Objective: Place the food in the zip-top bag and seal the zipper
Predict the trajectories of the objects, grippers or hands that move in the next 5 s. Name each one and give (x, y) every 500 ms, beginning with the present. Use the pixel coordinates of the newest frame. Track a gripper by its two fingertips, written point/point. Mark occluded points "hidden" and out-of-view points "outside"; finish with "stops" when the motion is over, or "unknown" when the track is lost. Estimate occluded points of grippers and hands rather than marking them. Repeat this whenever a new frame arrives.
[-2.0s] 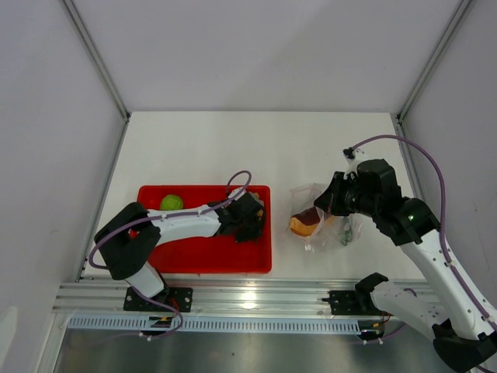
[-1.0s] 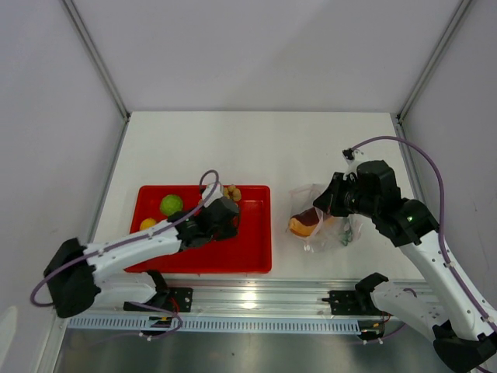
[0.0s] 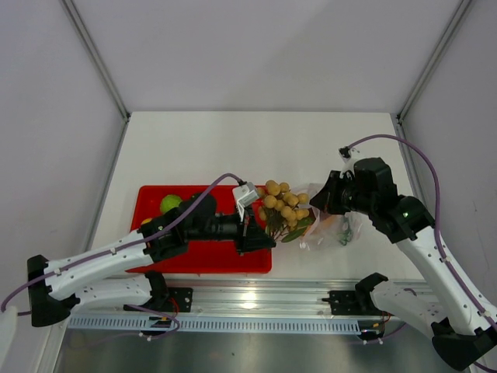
bunch of tan longans with leaves: (283, 210) (284, 207) (284, 212) (283, 211) (281, 209) (279, 207) (281, 209) (291, 221) (291, 222) (288, 217) (282, 208)
clear zip-top bag: (323, 218) (314, 219) (314, 220) (313, 221) (313, 221) (312, 220) (310, 218) (310, 215) (308, 218) (313, 216) (305, 209)
orange and dark red food slice: (304, 222) (303, 223) (303, 225) (303, 225) (302, 225) (301, 224) (300, 223) (298, 224) hidden (303, 222) (293, 216)
carrot with green leaves: (333, 225) (321, 229) (321, 229) (321, 230) (321, 232) (320, 232) (318, 229) (318, 224) (317, 223) (323, 223) (314, 216)
robot's left gripper: (276, 243)/(276, 243) (275, 231)/(275, 231) (275, 240)/(275, 240) (273, 238)/(273, 238) (271, 232)/(271, 232) (267, 229)/(267, 229) (268, 235)/(268, 235) (274, 250)/(274, 250) (273, 250)/(273, 250) (267, 243)/(267, 243) (270, 230)/(270, 230)
robot's right gripper: (311, 201)/(311, 201) (302, 200)/(302, 200) (302, 200)/(302, 200) (301, 197)/(301, 197) (301, 195)/(301, 195) (300, 192)/(300, 192) (301, 193)/(301, 193) (299, 190)/(299, 190) (299, 198)/(299, 198) (299, 197)/(299, 197) (298, 188)/(298, 188)

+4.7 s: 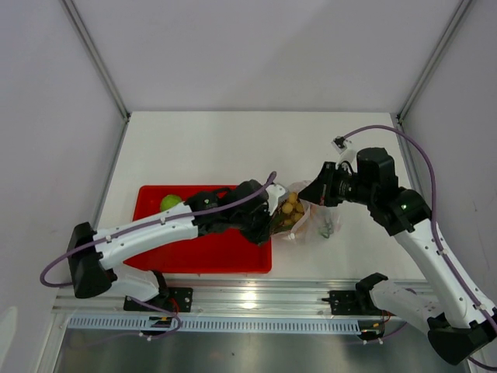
bunch of tan longans with leaves: (288, 213) (279, 205) (273, 200) (282, 206) (286, 208) (290, 206) (291, 207) (283, 206) stops
clear zip-top bag: (308, 212) (304, 207) (301, 202) (299, 198) (298, 193) (304, 196) (302, 200) (298, 201) stops
orange and dark red food slice: (297, 218) (291, 215) (286, 212) hidden (288, 185) hidden hidden hidden hidden hidden hidden
carrot with green leaves: (317, 219) (312, 214) (308, 209) (309, 204) (309, 196) (315, 198) (312, 204) (307, 209) stops
robot's left gripper: (268, 238)/(268, 238) (269, 230)/(269, 230) (264, 221)/(264, 221) (278, 239)/(278, 239) (273, 232)/(273, 232) (280, 230)/(280, 230) (283, 235)/(285, 236) (254, 213)/(279, 227) (246, 226)/(256, 232) (263, 235)/(274, 241) (273, 241)/(277, 243)
robot's right gripper: (299, 194)/(299, 194) (295, 186)/(295, 186) (292, 177)/(292, 177) (290, 176)/(290, 176) (291, 176)/(291, 176) (292, 176)/(292, 176) (293, 174)/(293, 174) (291, 174)/(291, 174) (297, 174)/(297, 174) stops

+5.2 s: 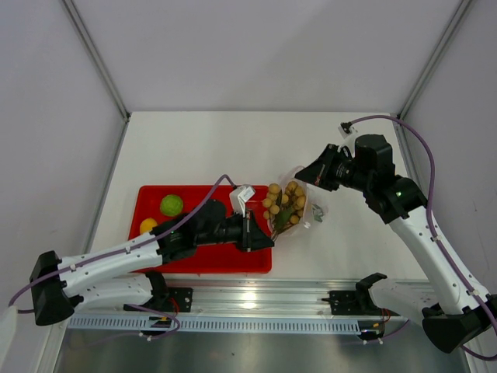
bunch of tan longans with leaves: (284, 207) (284, 203) (287, 201) (289, 203) (291, 209) (293, 210) (287, 214) (286, 215) (288, 220) (290, 216) (285, 218)
clear zip-top bag: (300, 202) (297, 199) (297, 194) (296, 196) (290, 192) (289, 192) (290, 199) (289, 206) (289, 207) (290, 206) (293, 209)
carrot with green leaves: (309, 210) (308, 206) (308, 200) (308, 198) hidden hidden (304, 194) hidden hidden hidden (310, 212)
robot's left gripper: (273, 243)/(273, 243) (274, 239)/(274, 239) (272, 236)/(272, 236) (272, 233)/(272, 233) (275, 239)/(275, 239) (279, 235)/(279, 235) (271, 242)/(271, 242) (270, 223)/(270, 223) (277, 230)/(277, 230) (288, 221)/(288, 221) (259, 220)/(279, 228)
robot's right gripper: (297, 175)/(297, 175) (296, 172)/(296, 172) (293, 170)/(293, 170) (290, 173)/(290, 173) (284, 180)/(284, 180) (286, 177)/(286, 177) (281, 181)/(281, 181) (283, 196)/(283, 196) (281, 196)/(281, 196) (286, 190)/(286, 190) (286, 192)/(286, 192)

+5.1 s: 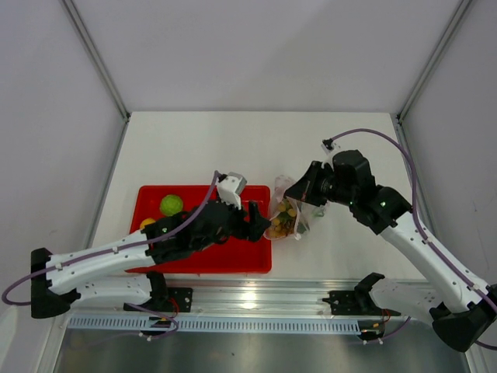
bunch of tan longans with leaves: (283, 218) (283, 220) (282, 220) (283, 220) (283, 221) (283, 220) (289, 216) (291, 210) (293, 212) stops
robot's left gripper: (249, 213)/(270, 222) (270, 215)/(283, 222) (274, 216)/(287, 223) (279, 209)/(290, 214) (285, 208)/(290, 211) (287, 218)/(293, 222) (235, 196)/(252, 203) (173, 207)/(199, 195) (164, 215)/(185, 197) (159, 219)/(177, 200) (164, 212)/(177, 199)
robot's right gripper: (286, 192)/(286, 192) (285, 192)/(285, 192) (285, 192)/(285, 192) (285, 192)/(285, 192) (285, 191)/(285, 191) (285, 190)/(285, 190) (298, 185)/(298, 185) (306, 176)/(306, 176) (304, 182)/(304, 182) stops

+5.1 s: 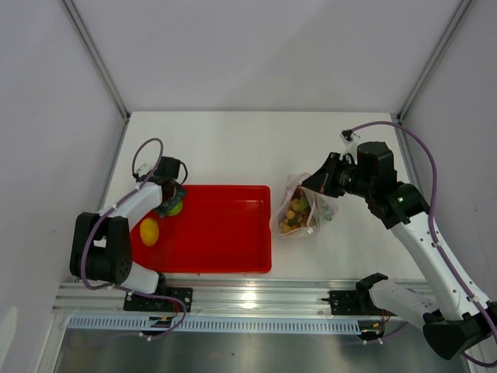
bumpy green fruit: (172, 205) (192, 198) (249, 197) (290, 209) (296, 205) (291, 209) (283, 216) (282, 219) (283, 220) (283, 221) (288, 221)
orange and dark red food slice: (297, 202) (297, 202) (297, 202) (296, 204) (292, 213) (290, 219) (291, 218) stops
carrot with green leaves: (318, 214) (318, 214) (318, 214) (317, 215) (313, 220) (315, 223) (314, 224) (313, 223) (313, 223) (314, 222) (318, 224)
robot's left gripper: (165, 212)/(178, 199) (185, 205)/(199, 193) (250, 199)/(264, 201) (289, 205)/(302, 209) (285, 206)/(303, 207) (272, 204)/(294, 208) (236, 192)/(260, 195) (242, 212)/(255, 212) (249, 218)/(261, 218) (255, 222)/(267, 223) (271, 223)/(273, 223)

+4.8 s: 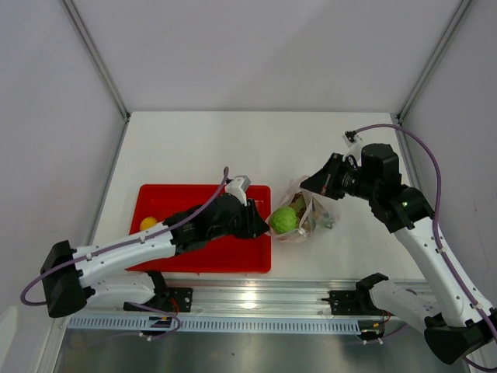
bunch of tan longans with leaves: (297, 210) (303, 215) (307, 216) (308, 209) (303, 209) (302, 208) (301, 208) (298, 209) stops
bumpy green fruit: (284, 221) (301, 225) (313, 227) (314, 224) (311, 224) (311, 221) (310, 219) (308, 221) stops
yellow mango: (149, 231) hidden hidden hidden (149, 231) (149, 231) (149, 232) (151, 236) (154, 236) (163, 225) (197, 198)
orange and dark red food slice: (293, 215) (289, 222) (290, 226) (299, 223) (295, 222) (295, 220) (295, 219) (293, 220) stops
carrot with green leaves: (318, 221) (307, 232) (305, 231) (321, 218) (319, 216) (320, 210) stops
robot's left gripper: (262, 227)/(268, 227) (295, 206)/(295, 206) (294, 212)/(294, 212) (264, 205)/(279, 208) (169, 217)/(194, 202) (145, 230)/(166, 209) (138, 244)/(155, 223) (137, 247)/(151, 226) (141, 237)/(150, 225) (147, 225)/(157, 213) (200, 189)/(211, 187)
robot's right gripper: (302, 184)/(302, 184) (307, 182)/(307, 182) (315, 182)/(315, 182) (315, 182)/(315, 182) (310, 185)/(310, 185) (304, 189)/(304, 189) (300, 192)/(300, 192) stops

